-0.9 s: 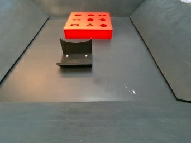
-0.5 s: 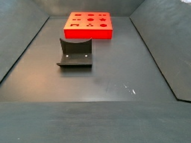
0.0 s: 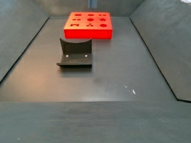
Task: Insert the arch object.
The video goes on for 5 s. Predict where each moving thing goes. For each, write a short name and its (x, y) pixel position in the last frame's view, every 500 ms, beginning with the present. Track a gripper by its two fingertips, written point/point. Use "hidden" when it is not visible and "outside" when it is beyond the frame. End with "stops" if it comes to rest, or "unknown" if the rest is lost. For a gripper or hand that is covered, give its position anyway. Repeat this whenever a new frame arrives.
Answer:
blue arch peg: (93, 0) (87, 1) (82, 5) (79, 6) (76, 8) (73, 9) (71, 12) (73, 13) (74, 15) (75, 21) (76, 25)
robot gripper: outside outside (76, 1)/(87, 2) (73, 2)/(84, 3) (71, 4)/(81, 4) (67, 5)/(78, 6) (66, 9)/(76, 9) (67, 10)/(77, 10) (68, 11)/(79, 11) (70, 17)/(80, 17) (71, 21)/(80, 21)

